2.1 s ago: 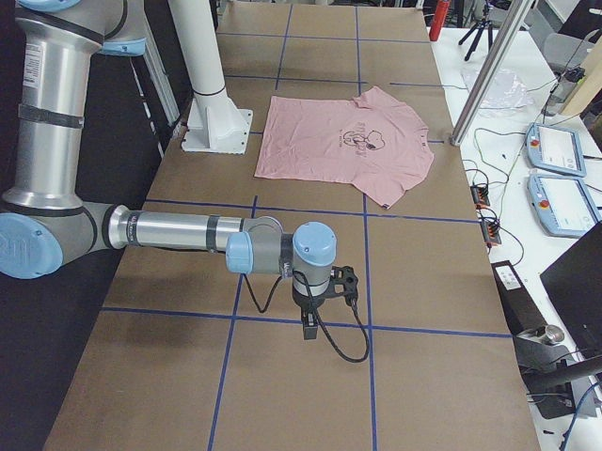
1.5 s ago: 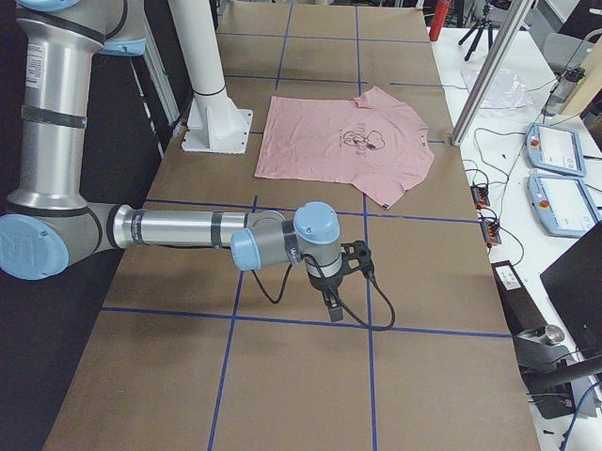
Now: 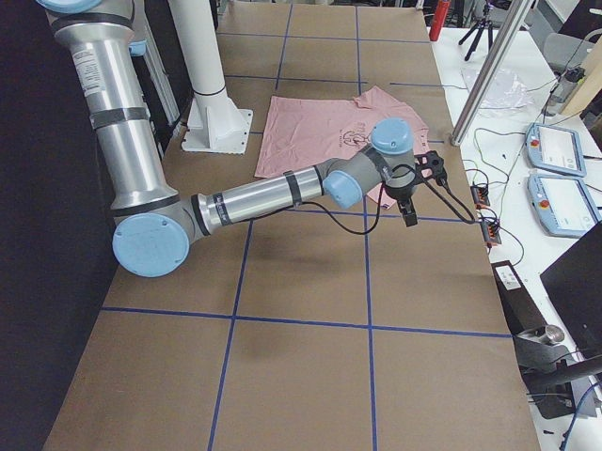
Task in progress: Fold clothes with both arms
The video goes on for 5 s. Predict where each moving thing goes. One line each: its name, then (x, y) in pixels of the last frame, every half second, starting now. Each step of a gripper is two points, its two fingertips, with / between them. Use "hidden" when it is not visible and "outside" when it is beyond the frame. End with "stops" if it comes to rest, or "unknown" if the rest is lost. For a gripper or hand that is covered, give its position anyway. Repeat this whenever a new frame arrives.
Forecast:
robot's right gripper: (399, 197)/(409, 223) (395, 179)/(401, 200) (385, 188)/(389, 206) (386, 191)/(388, 206) (386, 197)/(388, 211) (386, 200)/(388, 212) (386, 202)/(388, 211) (387, 205)/(387, 208) (392, 189)/(392, 190) (390, 159)/(390, 160) (387, 155)/(387, 159)

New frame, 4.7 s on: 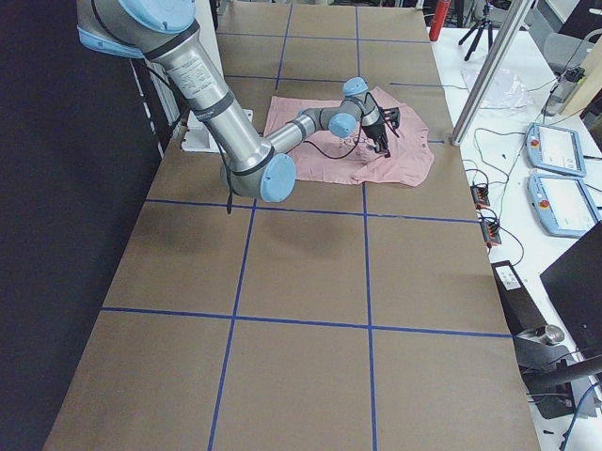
robot's left gripper: outside outside (379, 0)/(370, 8) (381, 32)/(376, 39) (383, 67)/(383, 71) (379, 82)/(379, 87) (377, 85)/(377, 90) (377, 86)/(378, 90) (378, 87)/(378, 91) stops
robot's right gripper: (388, 157)/(388, 157) (389, 151)/(389, 159) (402, 144)/(406, 163) (404, 186)/(414, 209) (397, 212)/(408, 238) stops

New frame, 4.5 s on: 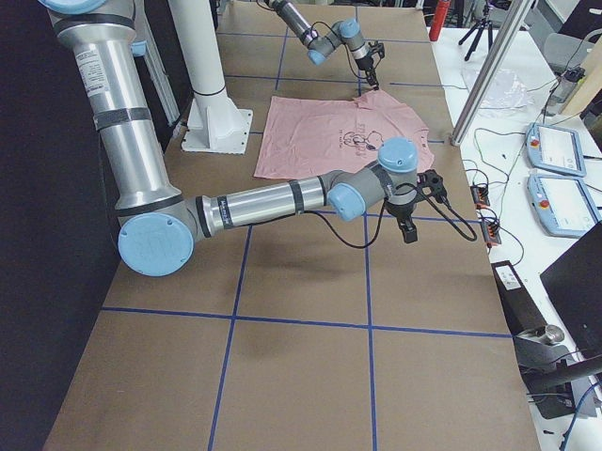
robot's left gripper: (377, 88)/(377, 92) (376, 91)/(376, 91) (377, 90)/(377, 90) (380, 94)/(380, 94) (383, 105)/(383, 105) (381, 101)/(381, 107) (364, 79)/(360, 89) (330, 78)/(326, 85) (298, 90)/(296, 97) (281, 97)/(280, 104) (277, 98)/(276, 104)
robot's right gripper: (396, 214)/(408, 240) (397, 213)/(408, 239) (396, 213)/(408, 239) (396, 213)/(408, 239) (397, 212)/(408, 238) (396, 198)/(404, 224) (364, 161)/(367, 185) (307, 144)/(304, 165) (279, 150)/(273, 168) (273, 152)/(267, 169) (272, 152)/(267, 169)

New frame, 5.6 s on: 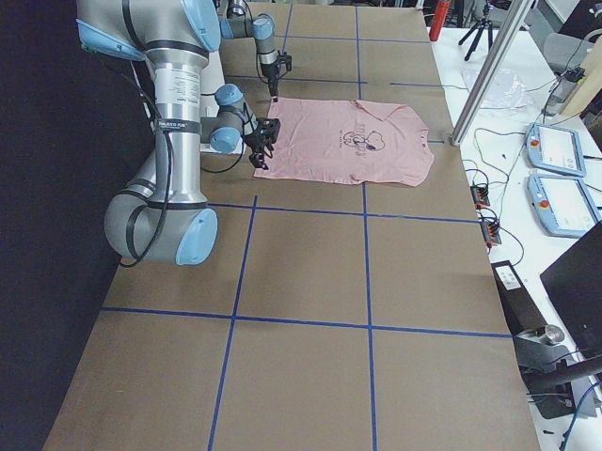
pink T-shirt: (344, 142) (344, 142) (344, 142) (344, 142) (344, 142) (344, 142) (344, 142) (344, 142) (343, 141) (339, 136) (335, 133)
robot's left gripper: (277, 98)/(276, 104) (276, 98)/(276, 104) (274, 100)/(273, 105) (273, 102)/(273, 103) (273, 102)/(273, 103) (273, 103)/(273, 103) (273, 103)/(273, 103) (273, 103)/(273, 103) (273, 103)/(273, 103) (272, 98)/(272, 98) (268, 66)/(268, 66)
robot's right gripper: (272, 152)/(267, 169) (272, 151)/(267, 169) (272, 152)/(267, 169) (272, 151)/(267, 169) (271, 155)/(266, 172) (265, 167)/(259, 179) (262, 169)/(257, 181) (262, 170)/(257, 179) (260, 172)/(260, 173) (262, 163)/(262, 163) (256, 127)/(255, 127)

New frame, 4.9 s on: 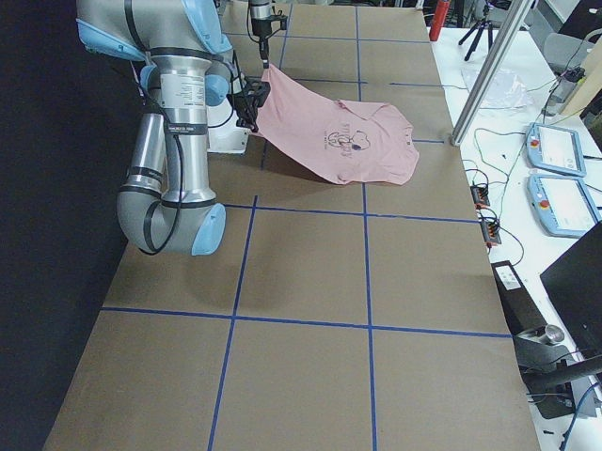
pink T-shirt: (335, 133) (337, 135) (340, 138) (347, 140) (352, 141) stops
robot's left gripper: (268, 71)/(268, 71) (276, 46)/(276, 46) (315, 56)/(315, 56) (350, 73)/(350, 73) (371, 87)/(371, 87) (381, 95)/(381, 95) (379, 87)/(377, 96) (359, 80)/(356, 89) (339, 88)/(336, 96) (334, 90)/(331, 98) (328, 95)/(325, 103)
robot's right gripper: (256, 132)/(256, 132) (257, 107)/(257, 107) (300, 112)/(299, 112) (350, 138)/(350, 138) (376, 156)/(376, 156) (390, 170)/(390, 171) (391, 162)/(389, 175) (387, 152)/(387, 168) (372, 138)/(373, 155) (364, 139)/(368, 155) (359, 137)/(365, 154)

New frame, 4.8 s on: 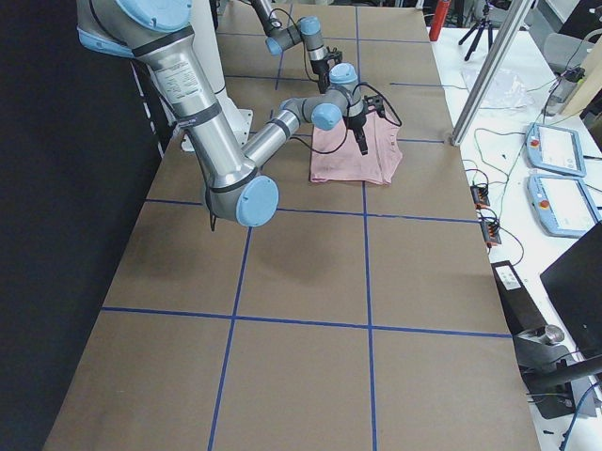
pink T-shirt: (356, 141) (355, 140) (354, 138) (353, 137) (354, 125) (379, 114) stops
robot's left gripper: (330, 93)/(327, 102) (326, 100)/(324, 104) (324, 101)/(322, 105) (324, 100)/(324, 100) (359, 82)/(359, 82) (404, 76)/(404, 76) (410, 71)/(408, 75) (406, 67)/(402, 79) stops
robot's right gripper: (359, 138)/(365, 154) (360, 137)/(365, 154) (360, 139)/(365, 155) (360, 141)/(366, 158) (360, 142)/(366, 158) (361, 141)/(366, 157) (361, 133)/(364, 150) (372, 122)/(372, 136) (375, 127)/(374, 139) (372, 132)/(371, 141) (368, 135)/(368, 142)

